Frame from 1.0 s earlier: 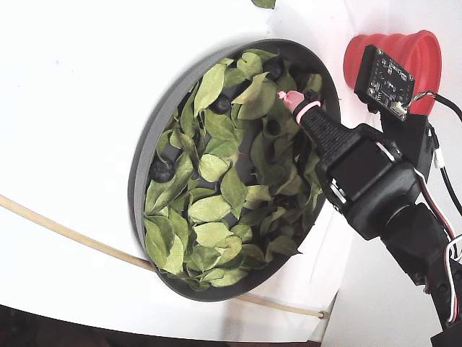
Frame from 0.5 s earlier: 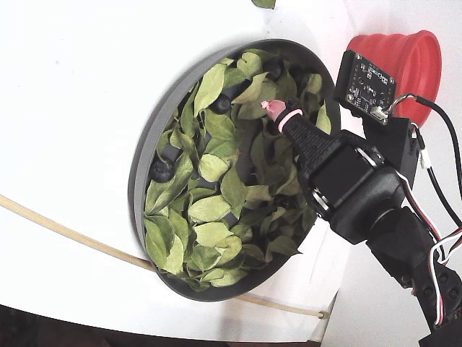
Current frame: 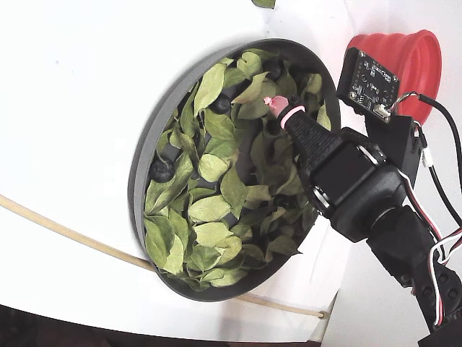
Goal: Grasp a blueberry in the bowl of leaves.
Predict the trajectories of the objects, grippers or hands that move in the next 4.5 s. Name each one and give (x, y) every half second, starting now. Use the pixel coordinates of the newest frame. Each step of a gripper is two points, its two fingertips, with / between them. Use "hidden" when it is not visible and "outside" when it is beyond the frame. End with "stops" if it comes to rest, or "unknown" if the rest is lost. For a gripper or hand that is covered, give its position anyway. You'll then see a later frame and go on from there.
gripper: (294, 117)/(287, 109) (281, 119)/(273, 111) (265, 119)/(257, 112) (258, 116)/(250, 108) (241, 118)/(232, 110) (231, 118)/(223, 109) (235, 111)/(227, 101) (238, 104)/(230, 95) (234, 105)/(227, 97) (234, 105)/(230, 101)

